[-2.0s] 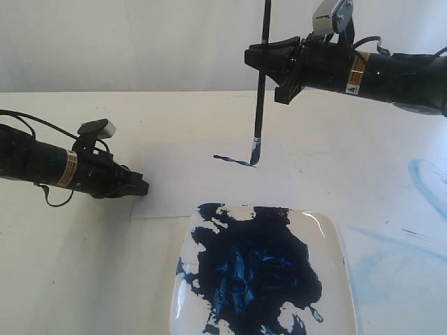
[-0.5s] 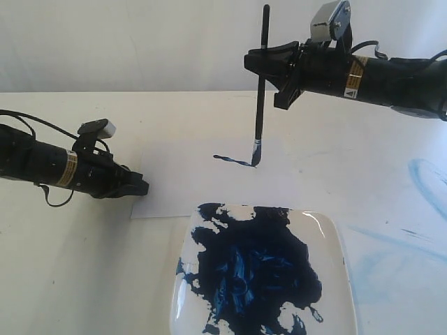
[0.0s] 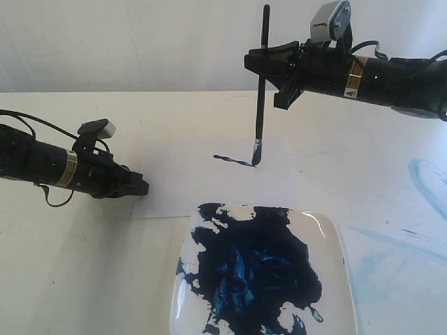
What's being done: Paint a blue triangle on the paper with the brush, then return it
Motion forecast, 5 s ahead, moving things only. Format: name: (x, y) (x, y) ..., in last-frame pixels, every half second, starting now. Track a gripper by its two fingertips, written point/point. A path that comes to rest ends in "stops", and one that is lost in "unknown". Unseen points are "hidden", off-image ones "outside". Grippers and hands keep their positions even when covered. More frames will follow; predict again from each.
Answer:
black paintbrush: (261, 86) (258, 90) (257, 91) (240, 96) (224, 102) (211, 105) (213, 97) (229, 74) (245, 50) (230, 57) (200, 53)
robot's right gripper: (245, 63)/(248, 60) (243, 69)/(245, 65) (243, 69)/(245, 65) (225, 74)/(227, 71) (209, 79)/(211, 75) (189, 85)/(191, 80) (188, 79)/(190, 75) (220, 28)/(223, 23) outside (215, 1)/outside outside

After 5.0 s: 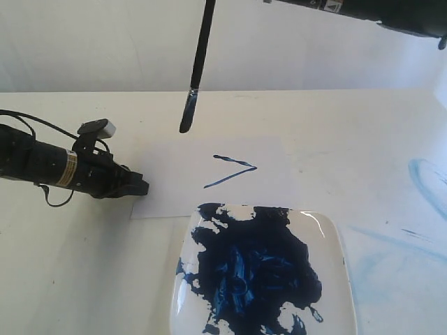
black paintbrush: (200, 53) (206, 53) (216, 66) (205, 77) (195, 91) (191, 97) (194, 99) stops
robot's right gripper: outside outside (195, 24)/(197, 20) (192, 45)/(193, 41) (169, 65)/(171, 61) (170, 76)/(172, 72) (171, 79)/(173, 75) (175, 79)/(176, 75) stops

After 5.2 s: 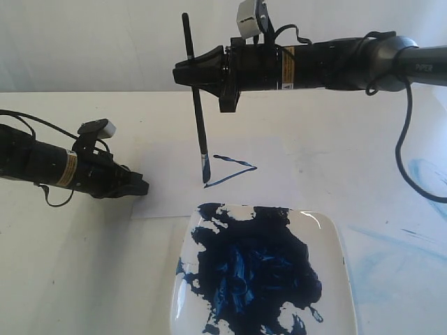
robot's right gripper: (175, 78)/(177, 74) (175, 80)/(177, 76) (171, 82)/(172, 78) (171, 82)/(172, 78) (171, 84)/(172, 80) (171, 82)/(172, 78) (171, 83)/(172, 78) (171, 86)/(172, 82) (172, 87)/(174, 82) (175, 82)/(176, 77) (177, 79)/(179, 74)

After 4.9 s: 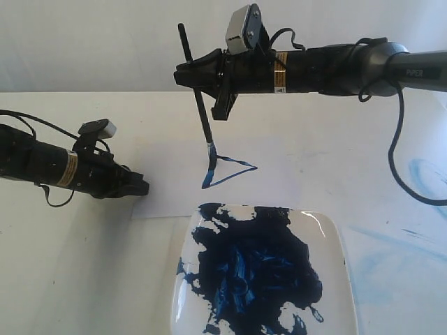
black paintbrush: (199, 98) (200, 91) (201, 84) (200, 88) (200, 93) (199, 94) (216, 87) (245, 76) (274, 65) (312, 75) (334, 97)
robot's right gripper: (177, 80)/(178, 75) (178, 74)/(180, 69) (180, 67)/(182, 62) (178, 71)/(180, 66) (178, 77)/(180, 72) (177, 79)/(178, 75) (170, 55)/(172, 50) outside outside outside outside/(403, 2)

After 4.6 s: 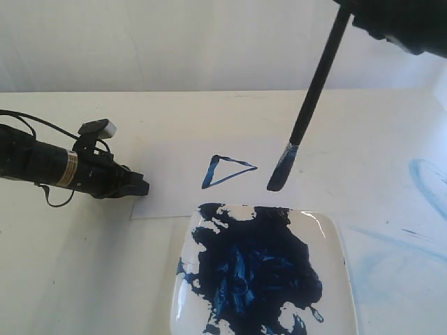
black paintbrush: (320, 78) (337, 102) (335, 133) (330, 178) (342, 221) (346, 235) (349, 244) (351, 246) (351, 252) (351, 257) (351, 260)
robot's right gripper: outside (396, 13)/(401, 19) (380, 29)/(382, 36) (374, 128)/(376, 135) (388, 194)/(390, 202) (398, 215)/(399, 222) (397, 221)/(399, 228) (399, 229)/(400, 236) (400, 237)/(402, 244) (399, 243)/(401, 251) (399, 243)/(401, 250)

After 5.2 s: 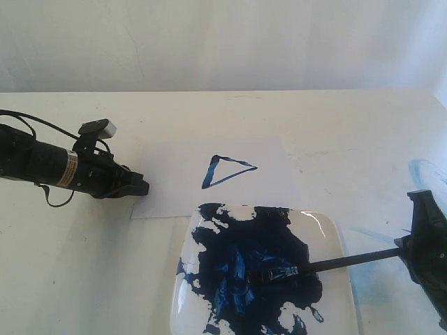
robot's left gripper: (157, 187)/(158, 186) (157, 187)/(158, 186) (157, 187)/(158, 186) (157, 187)/(158, 186) (157, 187)/(158, 186) (157, 187)/(158, 186) (159, 186)/(160, 185) (132, 71)/(134, 71) outside outside outside
robot's right gripper: (399, 243)/(401, 250) (399, 243)/(401, 251) (393, 231)/(403, 263) (390, 222)/(406, 264) (429, 157)/(439, 179) outside outside stops

